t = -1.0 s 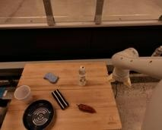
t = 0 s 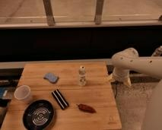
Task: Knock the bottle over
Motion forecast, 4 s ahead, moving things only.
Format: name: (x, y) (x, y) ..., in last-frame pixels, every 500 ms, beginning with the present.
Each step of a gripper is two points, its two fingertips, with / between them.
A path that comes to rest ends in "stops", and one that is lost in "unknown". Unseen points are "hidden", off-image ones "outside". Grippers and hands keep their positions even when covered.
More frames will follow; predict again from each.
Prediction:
clear plastic water bottle: (82, 76) (82, 76) (82, 76) (82, 76) (82, 76) (82, 76) (81, 76) (76, 79) (67, 85)
robot's right gripper: (108, 83)/(127, 86) (108, 83)/(127, 86) (113, 84)/(121, 85) (111, 83)/(112, 83) (103, 81)/(104, 81) (97, 81)/(98, 81) (89, 79)/(90, 79) (83, 80)/(84, 80) (75, 82)/(76, 82)

